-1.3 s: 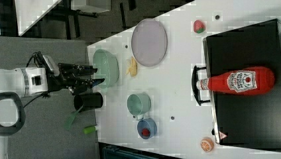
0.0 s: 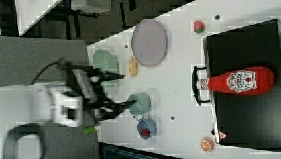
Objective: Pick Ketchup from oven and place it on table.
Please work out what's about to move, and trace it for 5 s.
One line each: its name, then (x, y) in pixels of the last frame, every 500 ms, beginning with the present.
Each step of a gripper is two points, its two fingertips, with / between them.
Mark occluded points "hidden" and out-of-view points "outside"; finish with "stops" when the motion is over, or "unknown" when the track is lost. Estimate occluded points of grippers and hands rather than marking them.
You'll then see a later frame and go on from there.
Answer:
red ketchup bottle: (240, 81) (240, 81) (240, 81) (240, 81) (240, 81) (237, 81) (206, 79) (164, 77) (122, 75) (124, 78) (149, 83)
black two-finger robot gripper: (125, 76)/(137, 101) (181, 70)/(190, 99) (216, 66)/(223, 98) (234, 64)/(240, 98) (237, 70)/(241, 94) (234, 70)/(237, 94) (203, 69)/(208, 90) (161, 67)/(169, 85) (119, 66)/(130, 80) (122, 70)/(133, 83) (147, 77)/(156, 89)

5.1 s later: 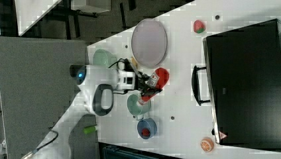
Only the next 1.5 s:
red ketchup bottle: (155, 84) (160, 88) (166, 92) (169, 94)
black two-finger robot gripper: (153, 78)/(162, 90) (135, 76)/(145, 89) (118, 74)/(129, 88) (108, 72)/(119, 88)

